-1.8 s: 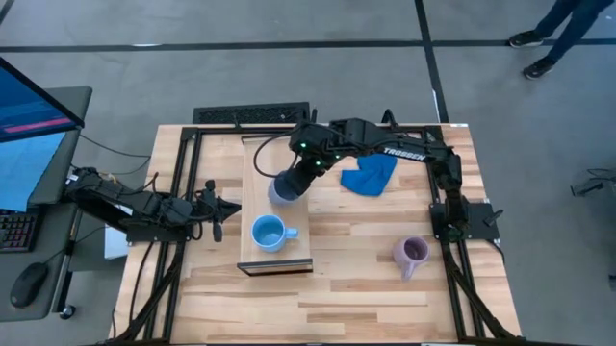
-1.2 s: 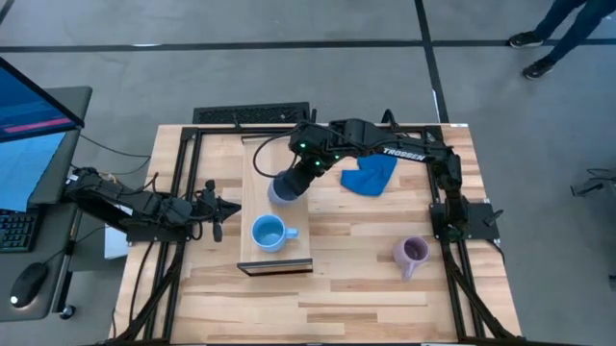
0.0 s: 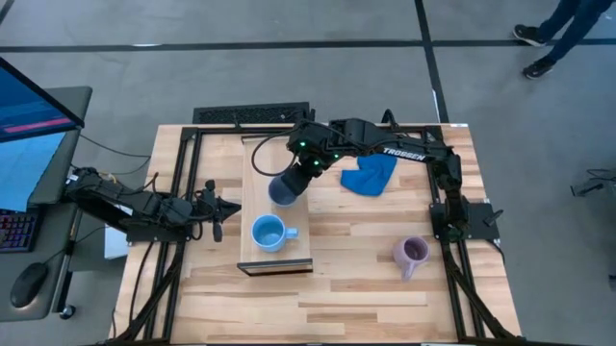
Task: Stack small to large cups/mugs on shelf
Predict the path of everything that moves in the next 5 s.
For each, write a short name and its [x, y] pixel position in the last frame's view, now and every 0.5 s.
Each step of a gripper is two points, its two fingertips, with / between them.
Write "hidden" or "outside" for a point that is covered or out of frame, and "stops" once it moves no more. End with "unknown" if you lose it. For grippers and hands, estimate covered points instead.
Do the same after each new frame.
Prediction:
gray-blue mug: [284, 190] [283, 190] [282, 190] [282, 190] [282, 190] [278, 191] [273, 191] stops
robot's right gripper: [291, 180]/[293, 178] [291, 179]/[293, 177] [288, 179]/[294, 173] [295, 182]/[301, 176] [294, 187]/[300, 181] [288, 190]/[294, 184] [291, 192]/[296, 186] [283, 207]/[287, 202] [293, 201]/[298, 196] [320, 176]/[325, 168] [343, 157]/[346, 148]

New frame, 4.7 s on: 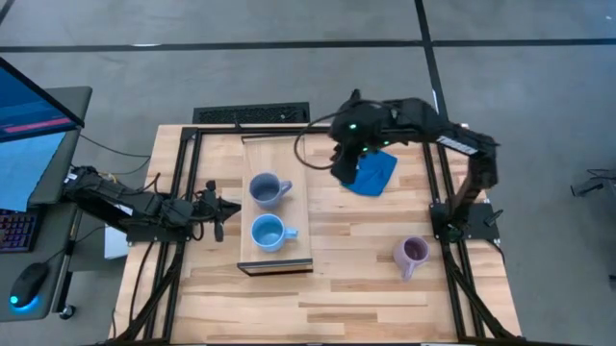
robot's left gripper: [244, 207]/[244, 207] [242, 195]/[242, 195] [235, 186]/[235, 186] [227, 188]/[227, 188] [228, 182]/[228, 182] [226, 175]/[226, 175] [227, 180]/[227, 180] stops
robot's right gripper: [331, 160]/[335, 151] [345, 161]/[347, 153] [352, 169]/[354, 159] [348, 178]/[349, 169] [353, 191]/[353, 182] [377, 195]/[378, 186] [373, 203]/[374, 193] [393, 211]/[394, 205] [405, 227]/[407, 224] [406, 230]/[410, 230] [403, 235]/[406, 235]

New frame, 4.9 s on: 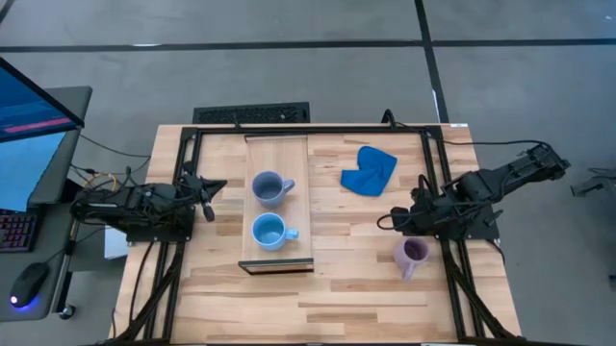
purple mug: [411, 257] [411, 257] [411, 257] [411, 257] [411, 257] [411, 257] [410, 257] [410, 250] [398, 220] [386, 189] [369, 166]
robot's right gripper: [403, 235]/[406, 235] [401, 236]/[408, 237] [386, 233]/[395, 233] [387, 251]/[398, 251] [394, 253]/[407, 254] [398, 251]/[411, 251] [394, 250]/[407, 249] [398, 248]/[399, 248] [388, 227]/[389, 226] [378, 191]/[379, 190] [360, 172]/[360, 171]

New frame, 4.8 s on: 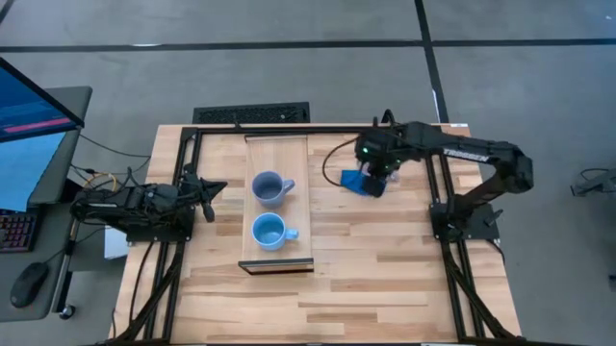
purple mug: [378, 171] [354, 159] [330, 147] [315, 139] [301, 134] [301, 147] [299, 151] stops
robot's right gripper: [370, 173]/[370, 172] [350, 176]/[350, 174] [335, 158]/[335, 156] [322, 150]/[322, 149] [307, 147]/[307, 145] [306, 158]/[305, 157] [304, 163]/[304, 161] stops

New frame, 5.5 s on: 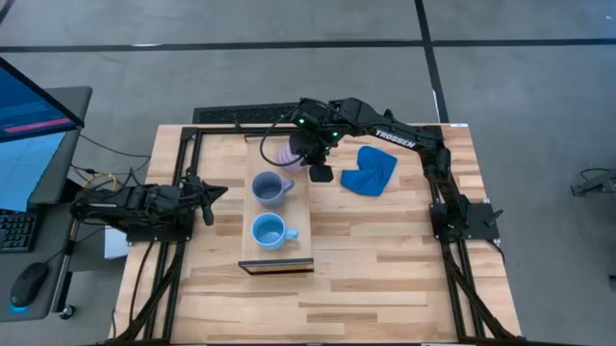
robot's right gripper: [301, 165]/[301, 163] [301, 165]/[301, 163] [301, 165]/[301, 163] [301, 166]/[300, 161] [296, 164]/[294, 158] [291, 170]/[289, 164] [285, 160]/[283, 154] [293, 157]/[292, 150] [316, 158]/[315, 151] [334, 147]/[334, 143] [347, 144]/[347, 144]

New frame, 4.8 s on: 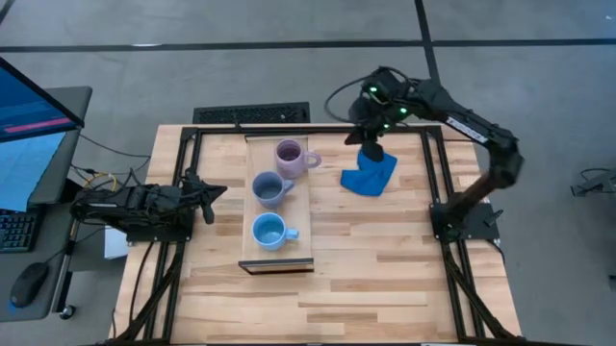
robot's right gripper: [345, 145]/[345, 144] [337, 147]/[337, 145] [329, 156]/[329, 155] [330, 152]/[330, 151] [330, 156]/[331, 148] [328, 164]/[328, 152] [320, 162]/[321, 150] [316, 162]/[317, 154] [316, 158]/[316, 156] stops

